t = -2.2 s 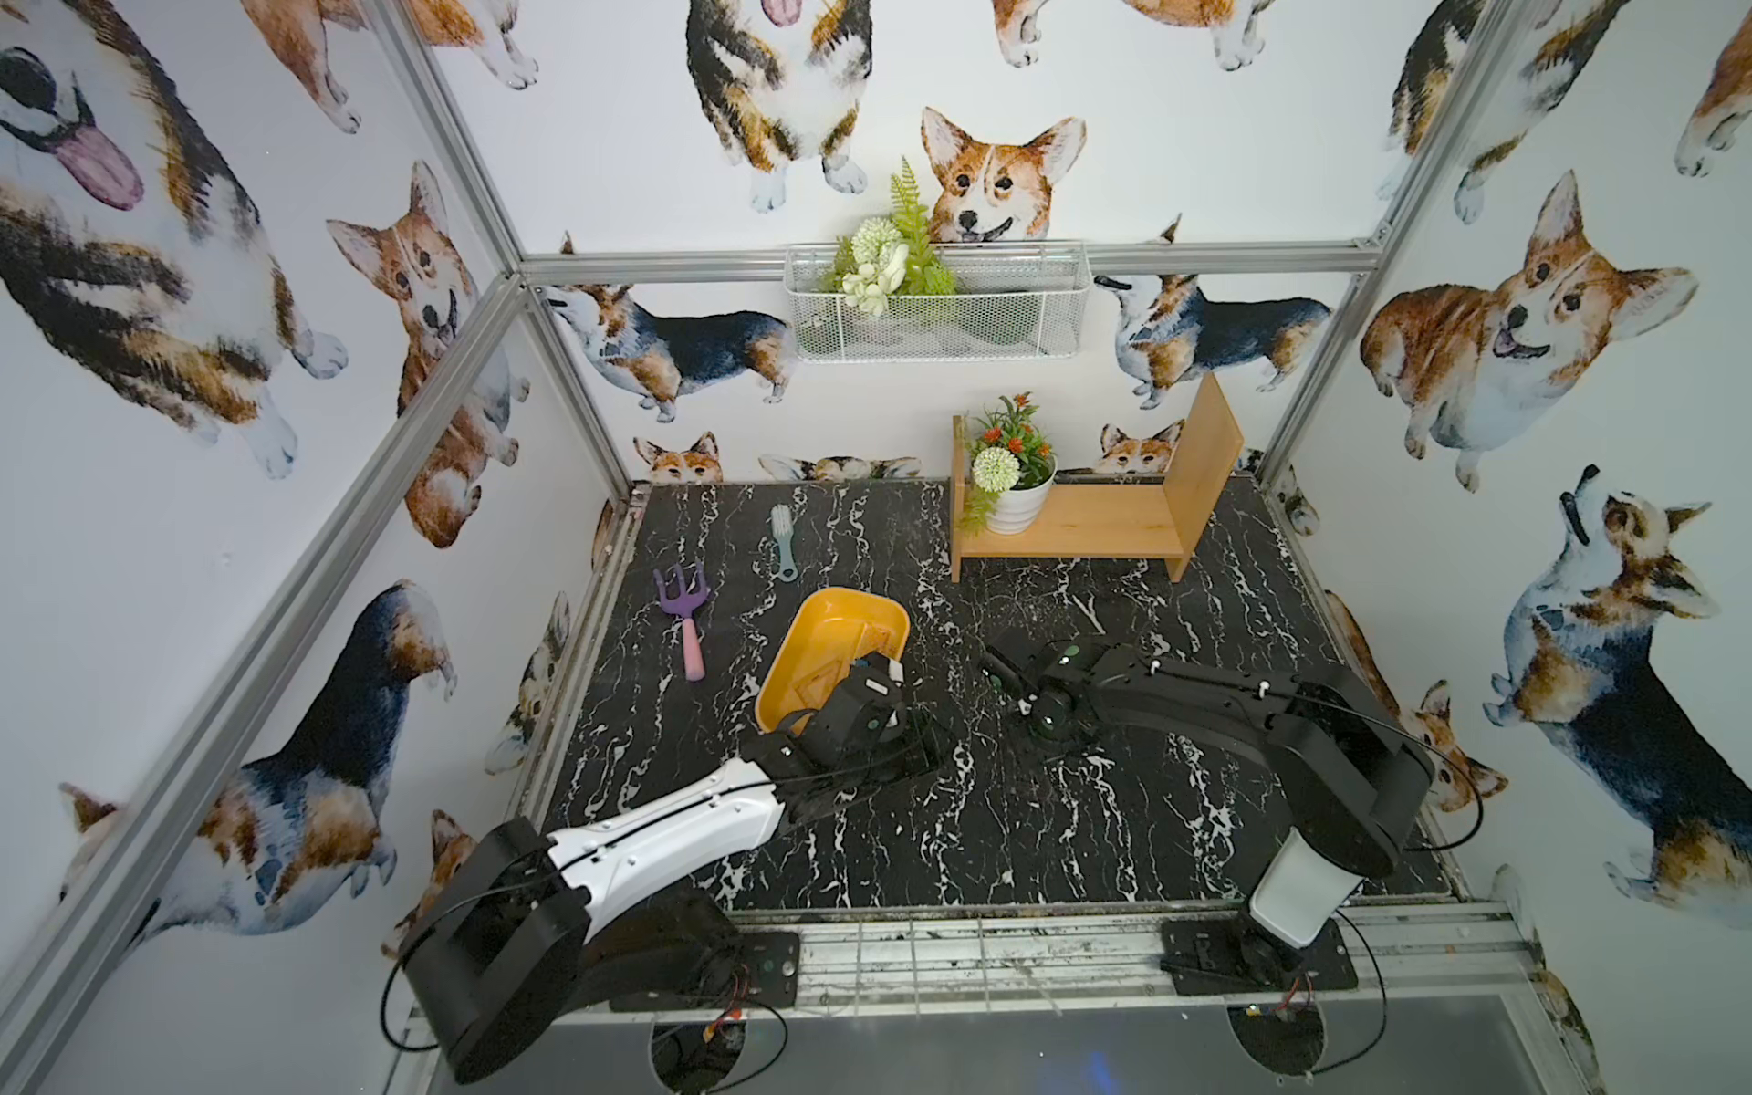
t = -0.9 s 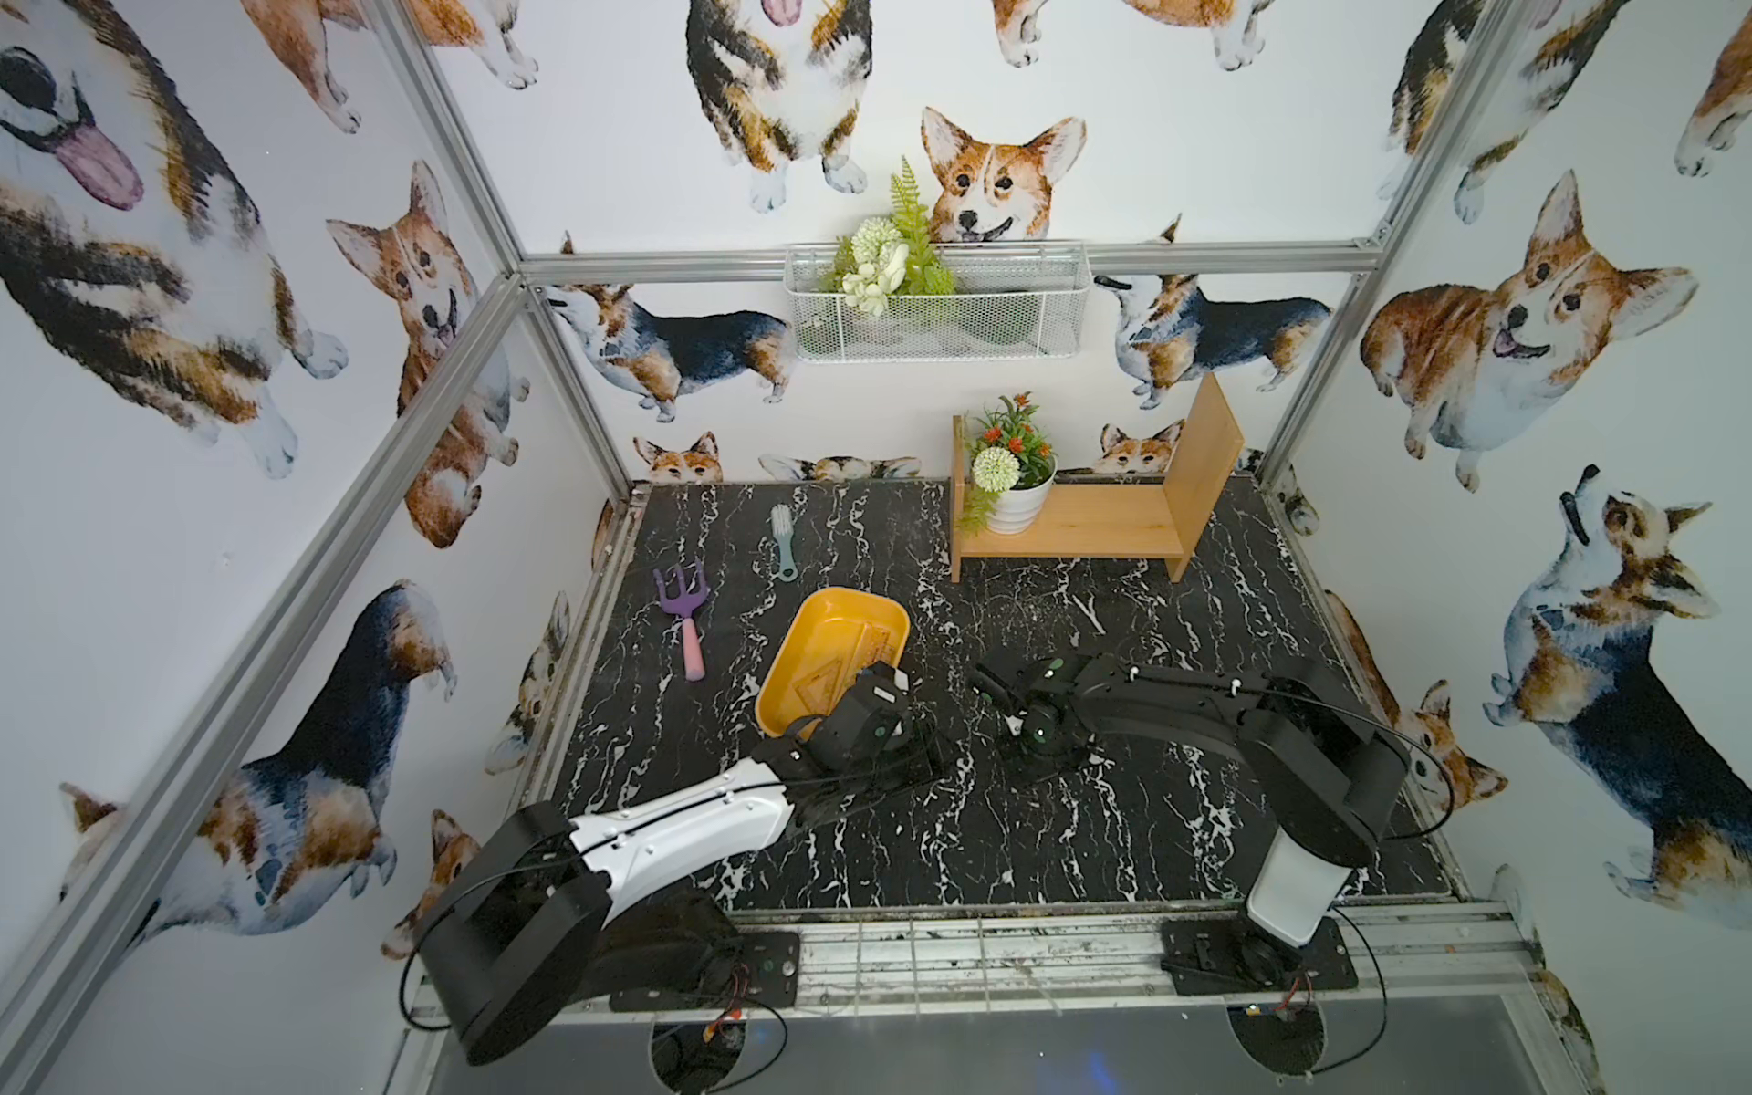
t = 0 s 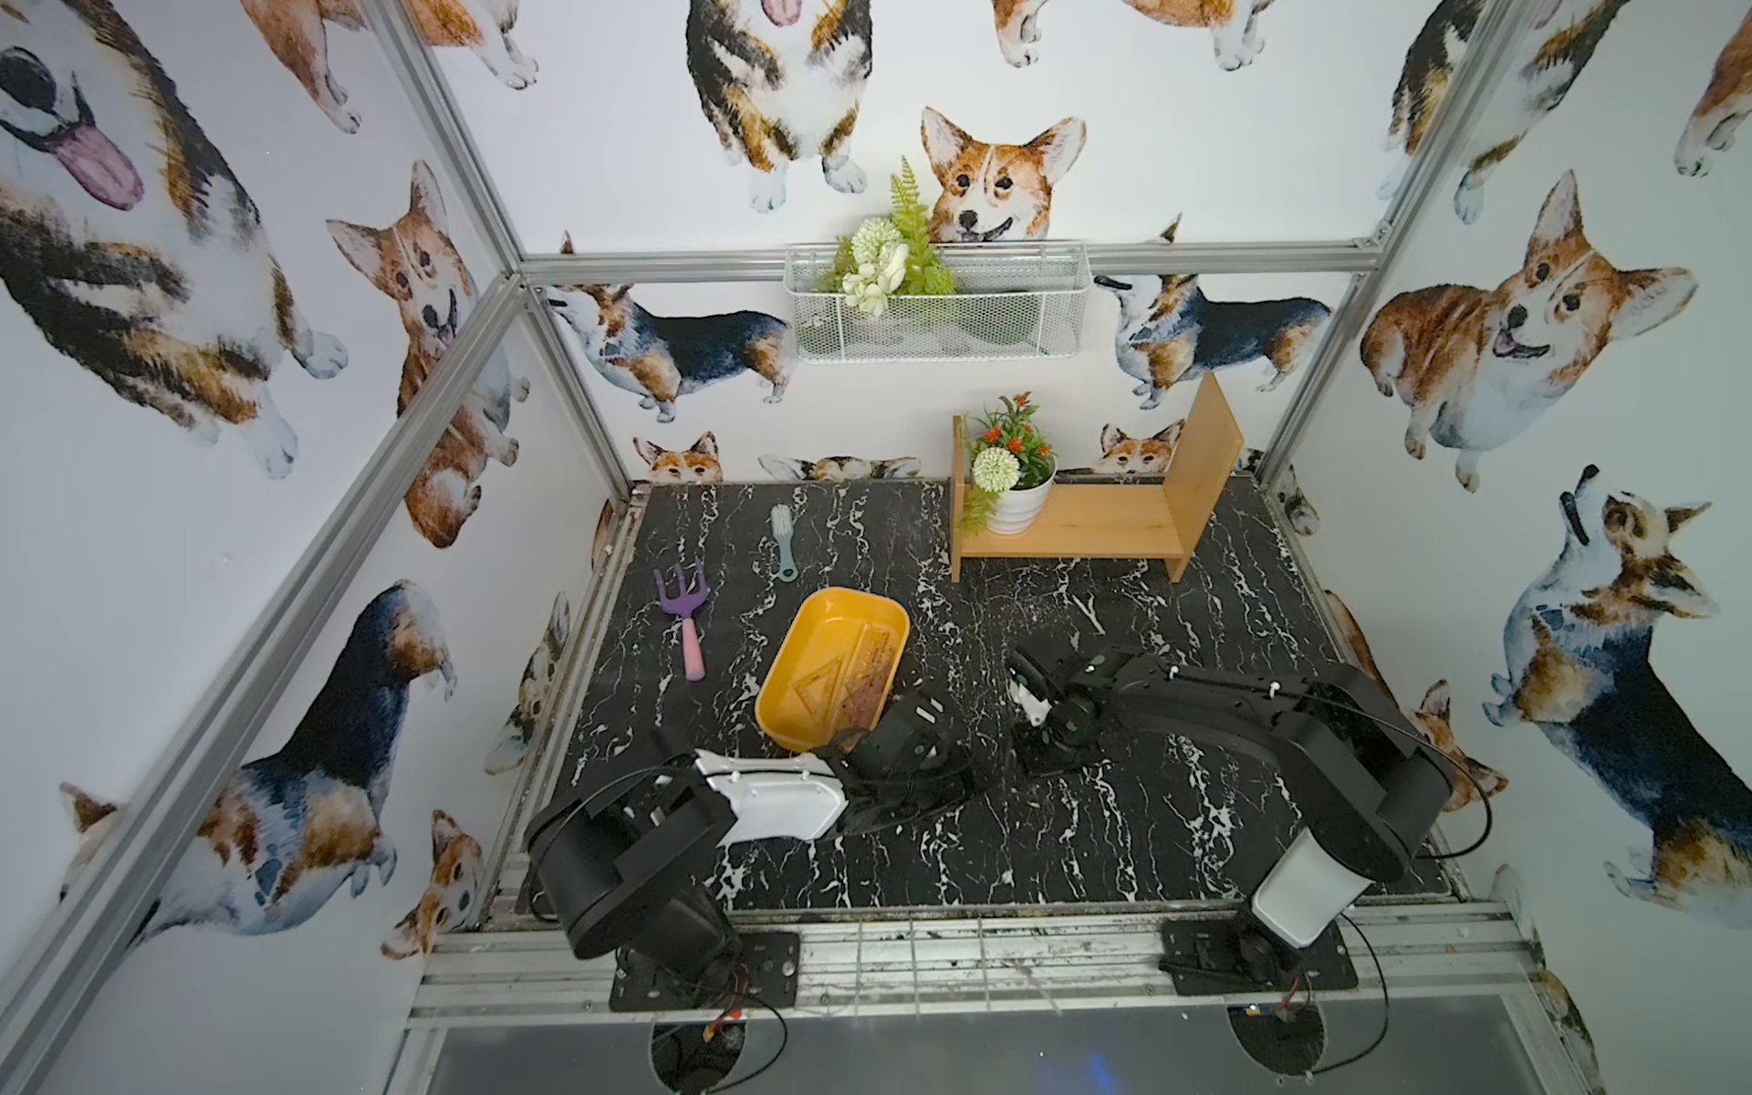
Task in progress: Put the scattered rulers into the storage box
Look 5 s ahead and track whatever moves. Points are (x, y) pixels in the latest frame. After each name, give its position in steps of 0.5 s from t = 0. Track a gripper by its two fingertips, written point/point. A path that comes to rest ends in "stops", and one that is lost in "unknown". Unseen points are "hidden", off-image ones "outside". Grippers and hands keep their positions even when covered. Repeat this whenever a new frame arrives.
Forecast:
left gripper: (983, 783)/(991, 764) (1001, 777)/(1006, 760) (989, 774)/(996, 756) (955, 769)/(964, 750) (948, 778)/(959, 759) (958, 784)/(969, 765) (986, 785)/(994, 766) (991, 778)/(996, 761) (976, 780)/(984, 761) stops

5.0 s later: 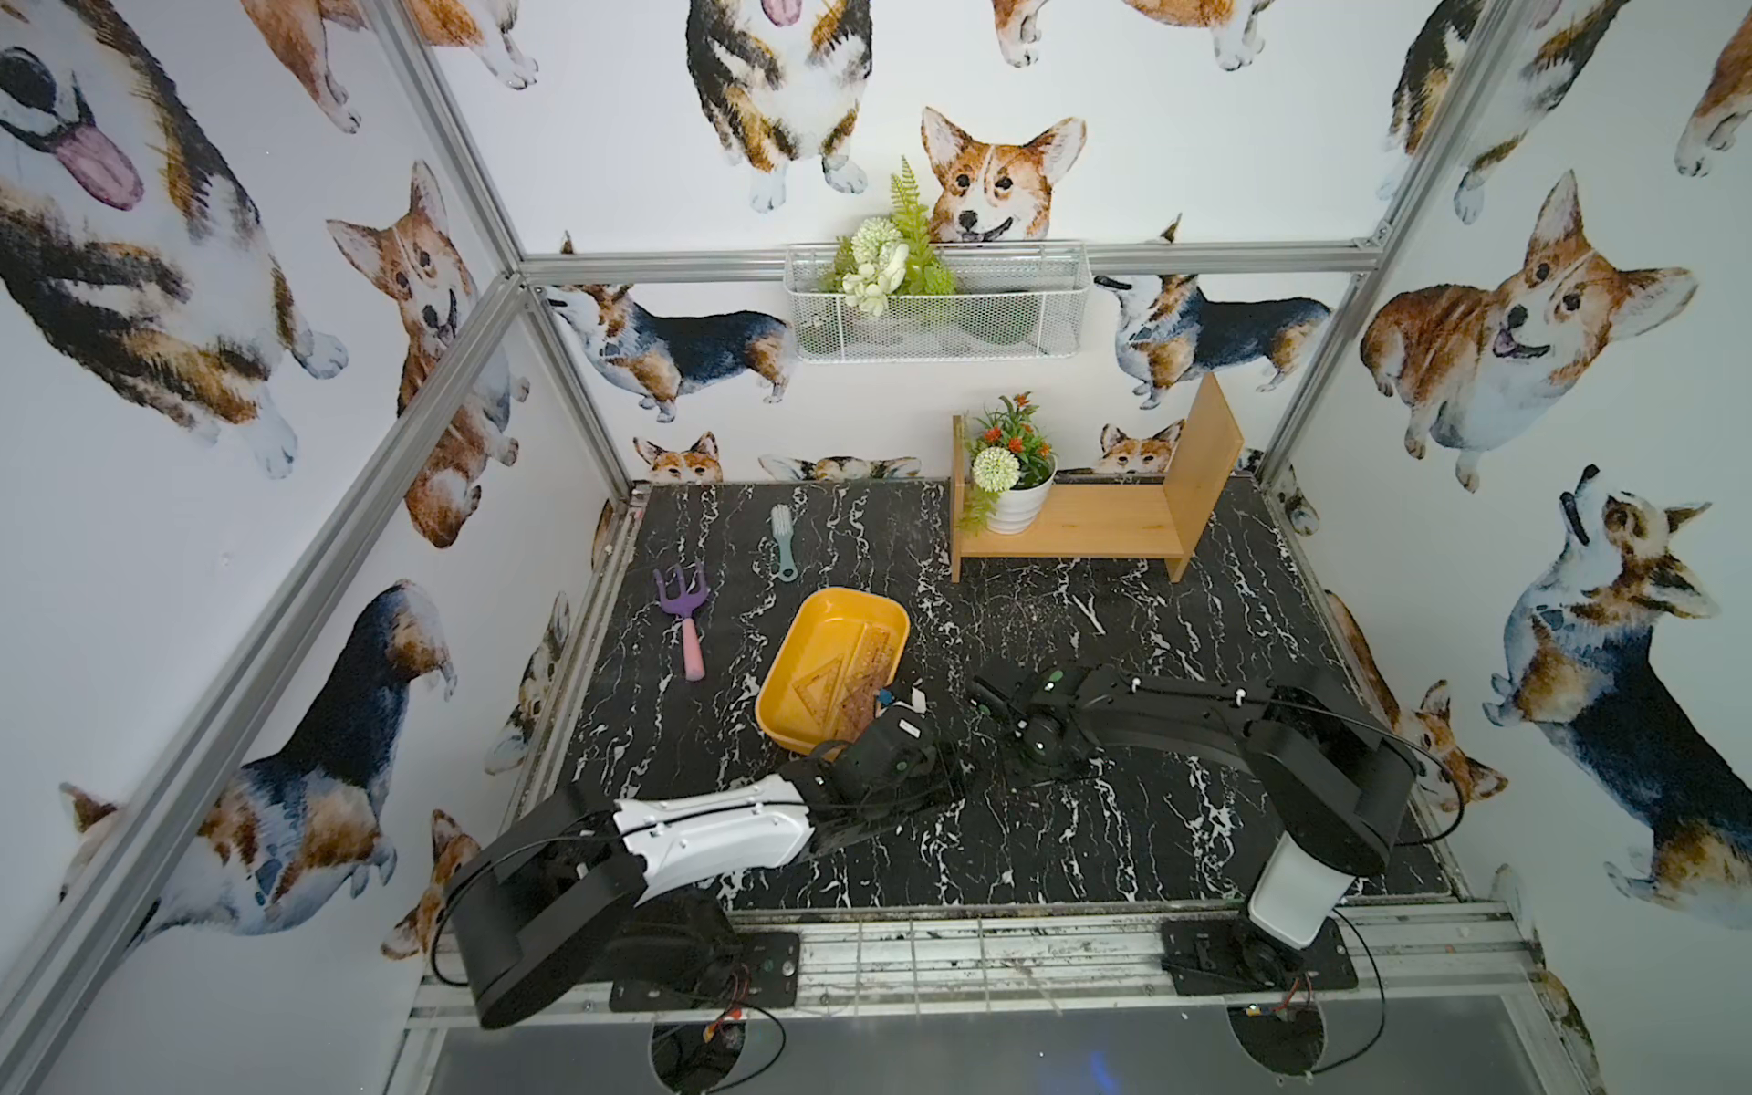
translucent straight ruler: (1018, 756) (1018, 756) (1018, 756) (1018, 756) (1018, 756) (1018, 756) (1018, 756) (1020, 754) (1023, 730) (995, 698) (933, 694)
left gripper: (966, 783)/(975, 764) (969, 791)/(977, 772) (999, 783)/(1005, 766) (1010, 775)/(1013, 758) (1012, 766)/(1015, 750) (1007, 764)/(1010, 747) (997, 778)/(1000, 761) (1003, 778)/(1009, 762) (950, 727)/(956, 711) (860, 673)/(867, 654) (834, 672)/(839, 654)
right gripper: (1005, 777)/(996, 758) (1013, 777)/(1005, 758) (1021, 775)/(1013, 756) (1026, 772)/(1018, 753) (1029, 772)/(1021, 753) (1029, 772)/(1021, 753) (1033, 772)/(1024, 753) (1041, 773)/(1033, 754) (1040, 742)/(1031, 724) (1001, 713)/(990, 696) (938, 707)/(927, 692)

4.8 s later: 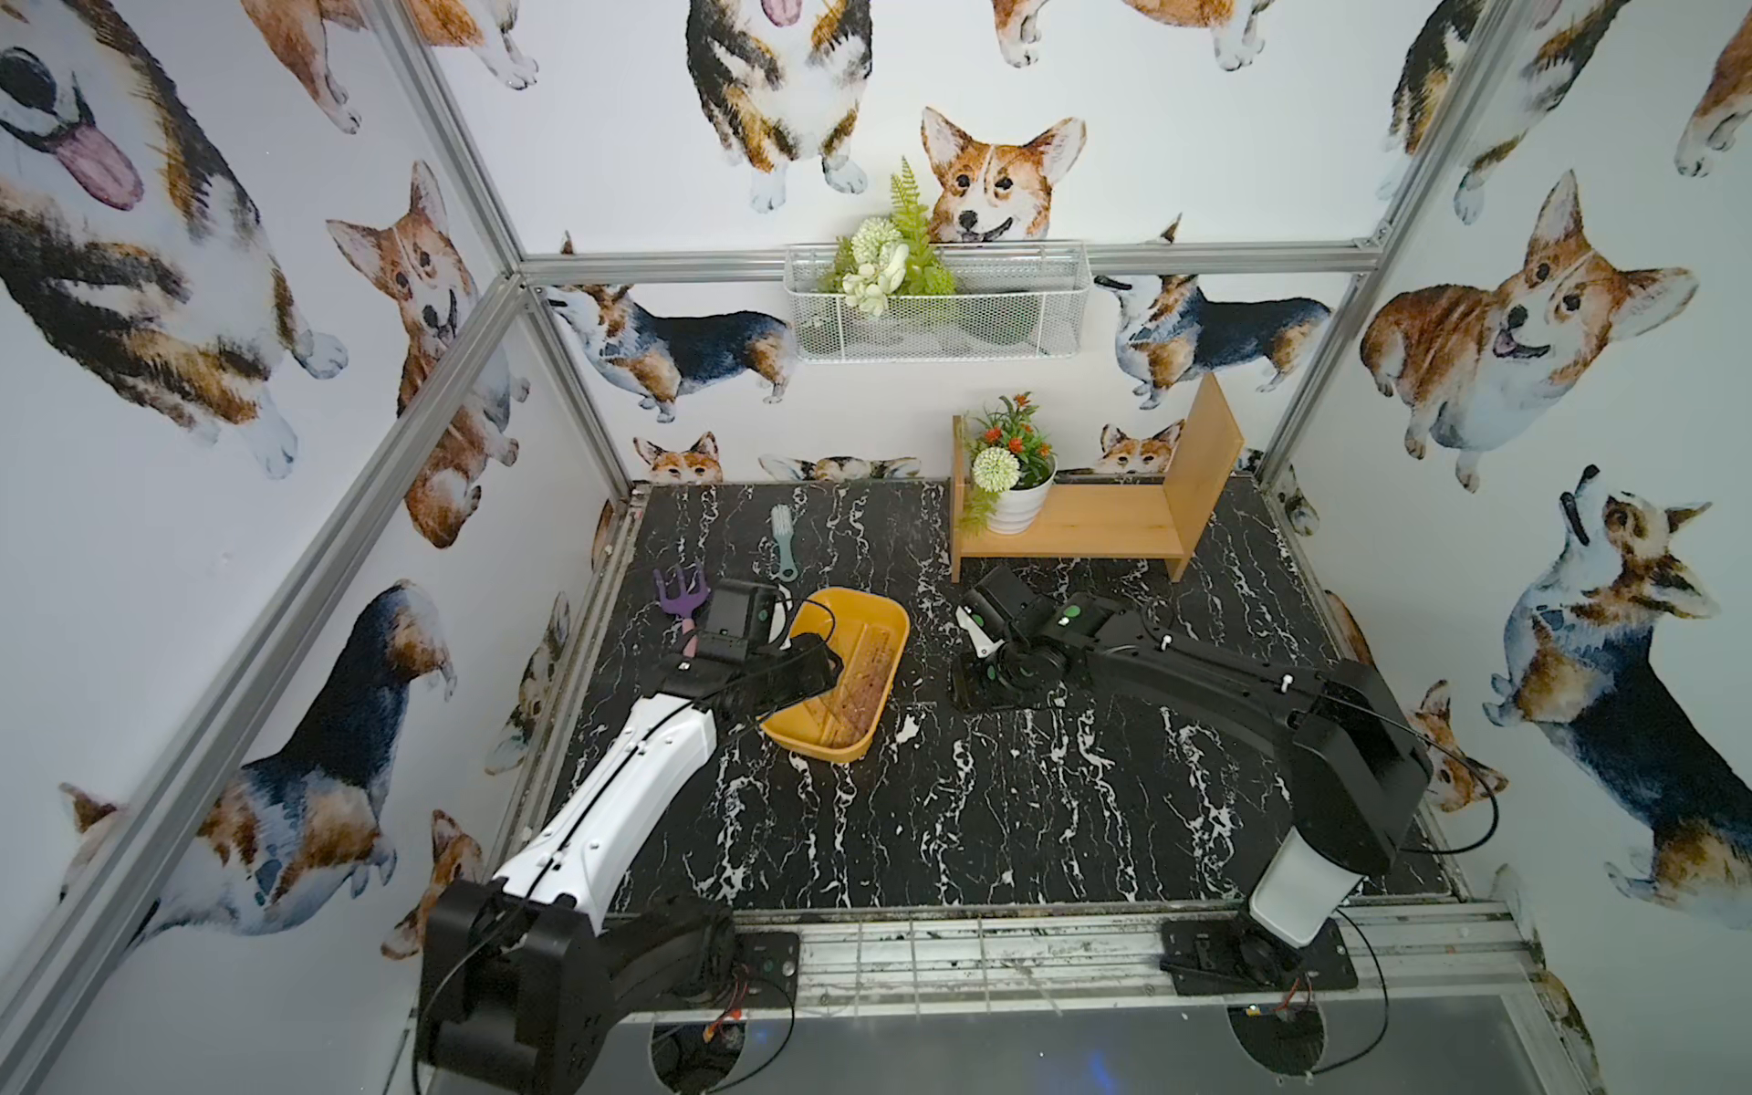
translucent straight ruler: (961, 693) (891, 697) (834, 701) (833, 700) (835, 698) stops
left gripper: (835, 676)/(840, 657) (833, 666)/(837, 649) (833, 656)/(835, 642) (830, 652)/(830, 639) (816, 652)/(816, 640) (808, 652)/(808, 642) (803, 642)/(803, 633) (805, 638)/(805, 630) (789, 641)/(789, 631) (759, 641)/(759, 628) (746, 644)/(746, 630)
right gripper: (966, 706)/(955, 690) (895, 709)/(885, 696) (837, 712)/(829, 701) (838, 710)/(830, 700) (845, 700)/(839, 692) (840, 673)/(833, 662) (844, 653)/(834, 642) (840, 654)/(831, 643) (842, 659)/(833, 649) (853, 664)/(844, 653) (839, 673)/(831, 664)

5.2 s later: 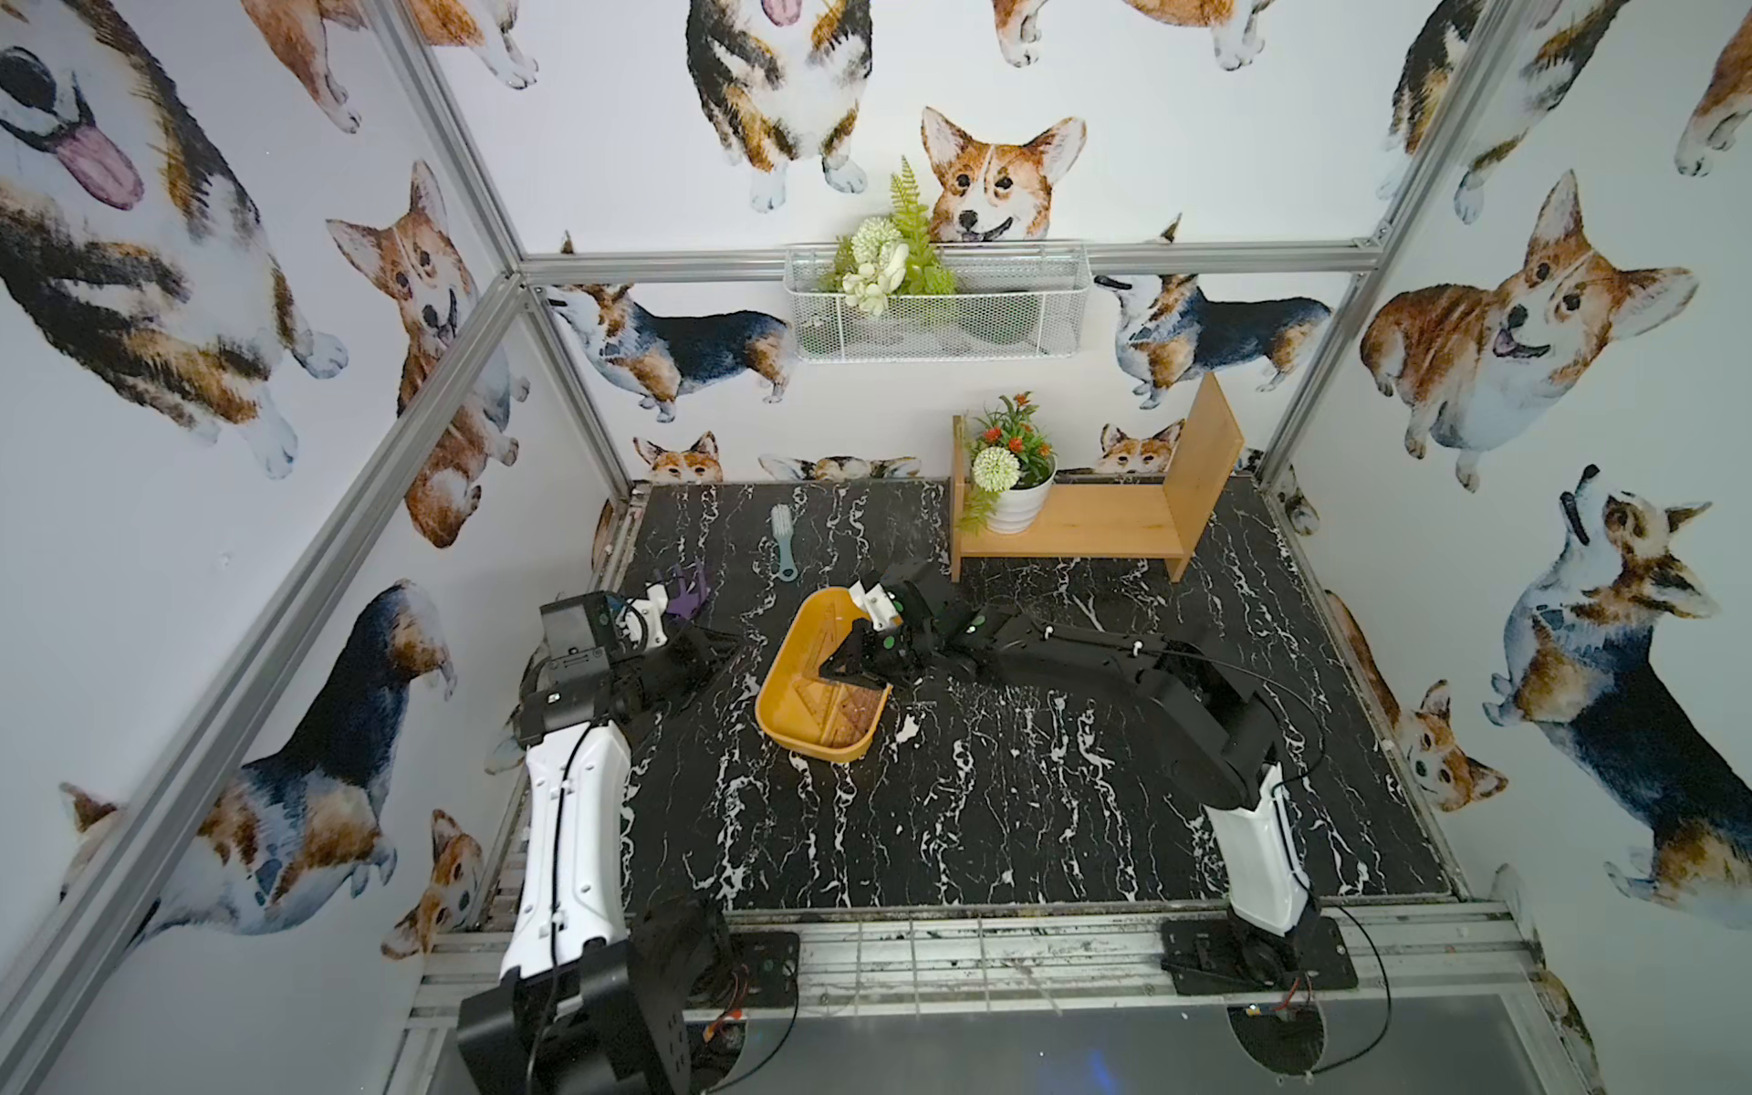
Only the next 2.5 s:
left gripper: (745, 646)/(745, 632) (739, 643)/(739, 630) (756, 624)/(746, 595) (762, 634)/(711, 615) (764, 663)/(661, 672) (777, 660)/(676, 665)
right gripper: (827, 679)/(819, 671) (835, 660)/(810, 646) (1027, 660)/(1004, 634) (1151, 665)/(1177, 651) (1165, 675)/(1263, 686) (1165, 677)/(1266, 686)

